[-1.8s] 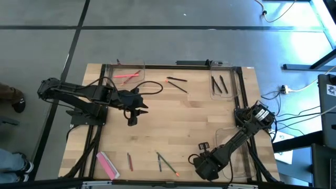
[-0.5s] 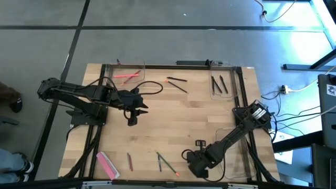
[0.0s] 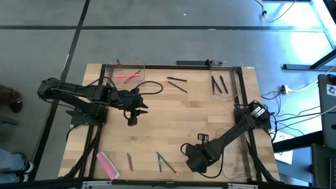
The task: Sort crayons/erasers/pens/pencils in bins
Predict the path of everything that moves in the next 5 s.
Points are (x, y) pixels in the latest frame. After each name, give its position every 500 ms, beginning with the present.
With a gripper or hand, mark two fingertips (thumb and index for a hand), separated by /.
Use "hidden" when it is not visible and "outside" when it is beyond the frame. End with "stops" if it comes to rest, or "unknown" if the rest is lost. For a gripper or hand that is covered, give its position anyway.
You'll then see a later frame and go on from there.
robot's left gripper: (148, 108)/(148, 112) (148, 111)/(147, 115) (150, 110)/(150, 114) (156, 113)/(155, 117) (156, 112)/(155, 116) (157, 110)/(156, 114) (156, 108)/(155, 112) (155, 106)/(155, 110) (147, 114)/(148, 117) (140, 124)/(142, 126) (139, 130)/(141, 132)
robot's right gripper: (198, 152)/(198, 151) (198, 138)/(198, 137) (205, 131)/(206, 130) (221, 138)/(222, 138) (223, 145)/(224, 144) (221, 147)/(222, 146) (221, 147)/(225, 146) (206, 134)/(208, 131) (194, 135)/(195, 131) (196, 137)/(197, 132) (188, 143)/(189, 139)

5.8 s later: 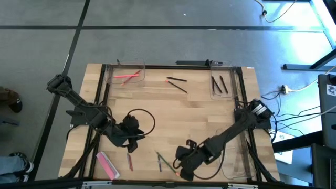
green pencil with orange eraser cap: (167, 164) (167, 164) (167, 164) (167, 164) (167, 164) (166, 169) (163, 176) (162, 175) (160, 173) (156, 169) (150, 148)
blue crayon: (160, 163) (160, 163) (160, 163) (160, 163) (159, 164) (156, 167) (152, 169) stops
robot's left gripper: (144, 133)/(145, 137) (144, 133)/(145, 137) (144, 133)/(145, 137) (144, 133)/(145, 137) (144, 133)/(145, 137) (144, 133)/(145, 137) (144, 133)/(145, 137) (144, 133)/(145, 137) (144, 133)/(145, 137) (143, 135)/(144, 138) (136, 138)/(136, 142)
robot's right gripper: (179, 164)/(180, 160) (175, 170)/(176, 166) (176, 175)/(177, 171) (175, 176)/(175, 172) (178, 176)/(178, 172) (178, 174)/(178, 170) (177, 172)/(177, 168) (177, 171)/(177, 170) (176, 171)/(176, 170) (170, 166)/(170, 165) (164, 147)/(164, 146)

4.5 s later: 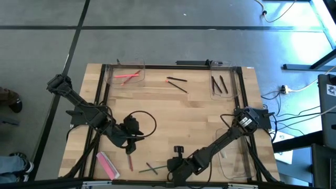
green pencil with orange eraser cap: (156, 169) (150, 146) (139, 115) (133, 80) (130, 70) (128, 72) (128, 73) (128, 72) stops
robot's left gripper: (143, 135)/(144, 139) (136, 138)/(136, 142) (131, 122)/(132, 125) (131, 95)/(133, 98) (126, 80)/(129, 83) (125, 78)/(128, 80) (121, 76)/(124, 79) (117, 75)/(119, 78) (119, 71)/(120, 75) stops
robot's right gripper: (170, 165)/(170, 164) (164, 146)/(164, 145) (153, 114)/(153, 113) (150, 74)/(150, 74) (145, 68)/(145, 68) (140, 70)/(140, 70) stops

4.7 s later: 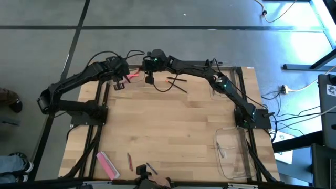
hand on the right: (149, 178)/(153, 175) (149, 178)/(153, 175) (148, 176)/(153, 171) (152, 179)/(157, 174) (156, 186)/(161, 181) (157, 188)/(162, 183) (163, 188)/(167, 183) (171, 187)/(175, 182) outside outside outside
robot's left gripper: (120, 71)/(120, 74) (120, 73)/(120, 73) (120, 73)/(120, 73) (121, 72)/(121, 72) (122, 76)/(122, 76) (122, 75)/(123, 76) (122, 74)/(124, 75) (126, 77)/(127, 79) (125, 89)/(126, 91) (123, 102)/(124, 103) (122, 116)/(124, 117)
robot's right gripper: (139, 69)/(139, 68) (139, 69)/(139, 68) (140, 67)/(140, 64) (145, 63)/(146, 58) (149, 65)/(150, 61) (148, 67)/(149, 62) (150, 67)/(150, 62) (164, 72)/(164, 68) (167, 81)/(167, 77) (167, 99)/(167, 94) (165, 108)/(164, 103)

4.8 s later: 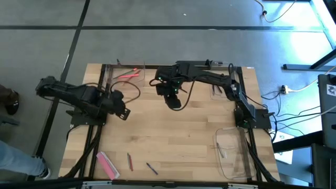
robot's left gripper: (123, 111)/(125, 112) (120, 122)/(123, 123) (122, 129)/(124, 130) (125, 132)/(126, 134) stops
robot's right gripper: (166, 103)/(165, 99) (164, 115)/(164, 110) (158, 143)/(159, 138) (153, 161)/(154, 155) (149, 169)/(149, 164) (148, 169)/(149, 163) (151, 168)/(151, 162) (151, 166)/(151, 161) (152, 163)/(152, 162) (150, 163)/(150, 162) (148, 159)/(148, 157)

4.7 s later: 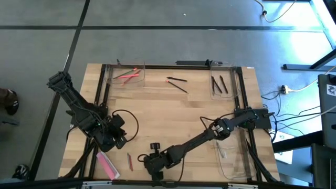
robot's left gripper: (125, 132)/(126, 134) (125, 132)/(126, 134) (128, 134)/(129, 136) (136, 135)/(137, 137) (141, 137)/(142, 139) (149, 139)/(149, 142) (160, 134)/(160, 136) (165, 130)/(165, 133) (165, 130)/(165, 133) (158, 125)/(158, 128) (156, 124)/(156, 127)
robot's right gripper: (149, 162)/(149, 160) (148, 157)/(148, 156) (155, 150)/(155, 148) (174, 141)/(174, 140) (181, 140)/(181, 139) (192, 133)/(192, 132) (218, 133)/(218, 132) (226, 141)/(227, 140) (223, 144)/(224, 144) stops

